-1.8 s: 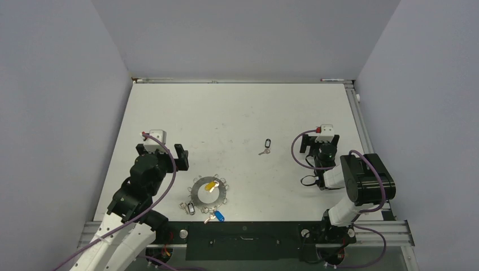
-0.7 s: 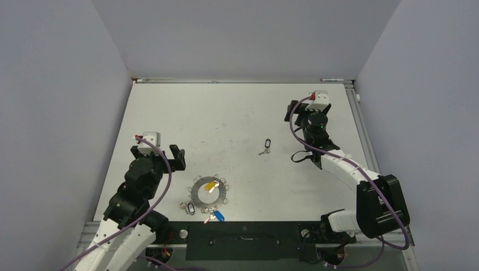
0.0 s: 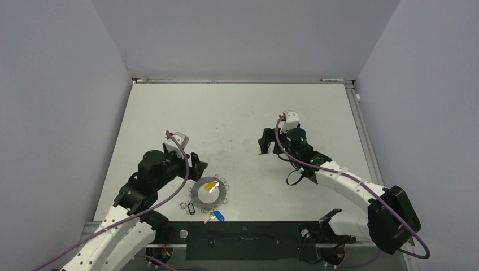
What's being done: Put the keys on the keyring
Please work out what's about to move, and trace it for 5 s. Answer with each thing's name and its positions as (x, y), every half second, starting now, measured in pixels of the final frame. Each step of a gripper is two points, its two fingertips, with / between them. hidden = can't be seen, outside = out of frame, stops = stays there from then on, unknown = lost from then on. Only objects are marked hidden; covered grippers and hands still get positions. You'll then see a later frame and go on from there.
large metal keyring with tagged keys: (208, 193) (208, 193) (208, 193) (208, 193) (208, 193) (208, 193) (209, 193) (212, 193) (216, 192) (220, 191) (221, 191)
robot's left gripper: (189, 155)/(207, 163) (209, 169)/(220, 182) (220, 174)/(229, 184) (219, 178)/(226, 184) (219, 178)/(226, 182) (220, 180)/(224, 183) (223, 180)/(225, 181) (227, 180)/(228, 181) (229, 177)/(230, 179) (229, 175)/(230, 176) (225, 179)/(226, 180)
robot's right gripper: (259, 141)/(280, 136) (255, 149)/(273, 141) (253, 152)/(270, 144) (252, 154)/(269, 145) (251, 155)/(268, 147) (250, 157)/(266, 149) (249, 158)/(266, 150) (249, 159)/(265, 151) (248, 159)/(263, 149) (239, 170)/(250, 153) (236, 184)/(245, 160)

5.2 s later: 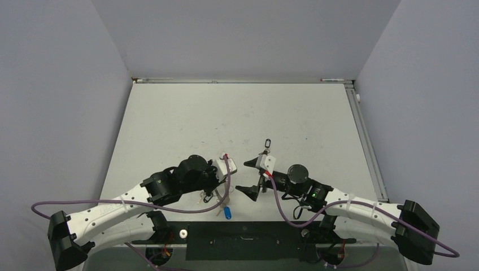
large metal keyring with tagged keys: (220, 192) (219, 191) (219, 191) (219, 191) (219, 191) (219, 191) (219, 191) (219, 191) (219, 191) (226, 191) (228, 185)
robot's left gripper: (224, 179)/(225, 180) (224, 182)/(225, 183) (224, 183)/(225, 184) (225, 183)/(225, 184) (225, 183)/(225, 185) (224, 184)/(225, 186) (224, 184)/(224, 185) (224, 184)/(225, 185) (223, 182)/(225, 186) (217, 168)/(225, 187) (214, 162)/(219, 177)
robot's right gripper: (236, 186)/(244, 163) (235, 189)/(238, 172) (230, 187)/(232, 177) (227, 187)/(229, 178) (227, 189)/(228, 181) (225, 187)/(225, 183) (226, 187)/(226, 182) (226, 185)/(226, 183) (227, 185)/(227, 183) (228, 183)/(229, 181) (230, 177)/(230, 174)

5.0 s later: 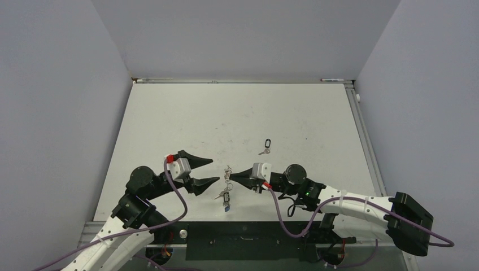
large metal keyring with tagged keys: (228, 185) (234, 182) (236, 180) (235, 180) (235, 178) (231, 181) (230, 183) (229, 183) stops
robot's left gripper: (213, 161)/(219, 176) (217, 170)/(219, 183) (216, 156)/(221, 187) (218, 159)/(222, 176) (223, 166)/(224, 178) (225, 170)/(226, 178) (224, 173)/(225, 180) stops
robot's right gripper: (229, 178)/(230, 175) (233, 173)/(234, 170) (236, 169)/(237, 167) (237, 169)/(238, 166) (236, 170)/(237, 168) (231, 179)/(231, 176) (229, 176)/(229, 173) stops

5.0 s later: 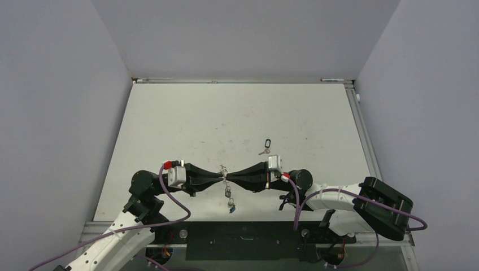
robot's left gripper: (223, 175)/(223, 178) (223, 175)/(223, 177) (220, 171)/(220, 173) (217, 169)/(217, 171) (215, 172)/(216, 174) (218, 177)/(218, 178) (216, 171)/(216, 172) stops
robot's right gripper: (226, 177)/(227, 174) (226, 177)/(226, 175) (224, 181)/(225, 172) (227, 180)/(231, 159) (236, 163)/(248, 144) (249, 127)/(267, 124) (257, 139)/(273, 140) (268, 145)/(274, 145) (268, 150)/(273, 150) stops

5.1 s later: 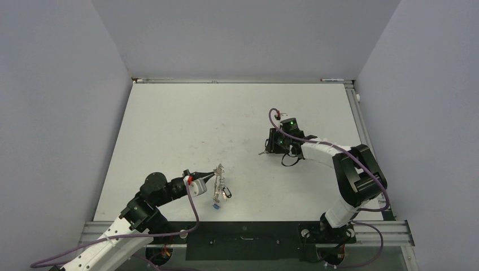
silver key with black tag: (266, 147) (266, 147) (266, 147) (266, 148) (266, 148) (259, 146) (251, 144) (240, 152) (233, 164) (230, 168) (228, 173)
robot's right gripper: (267, 149)/(272, 149) (268, 148)/(273, 148) (268, 147)/(272, 147) (269, 147)/(270, 147) (268, 147)/(270, 147) (261, 142)/(263, 142) (249, 140)/(251, 139) (242, 147)/(243, 145) (232, 161)/(232, 159) (229, 168)/(230, 166) (227, 173)/(228, 170)

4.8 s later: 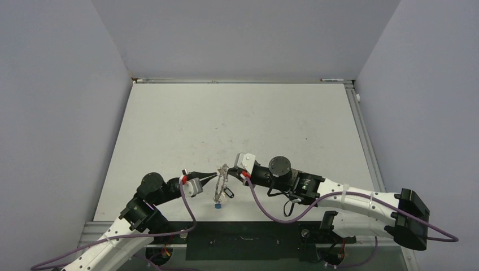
silver key with black tag: (228, 172) (227, 174) (226, 175) (225, 176) (225, 177) (223, 178) (223, 179) (223, 179) (221, 180) hidden (222, 178)
robot's right gripper: (228, 172)/(228, 170) (226, 175)/(226, 173) (223, 177)/(224, 174) stops

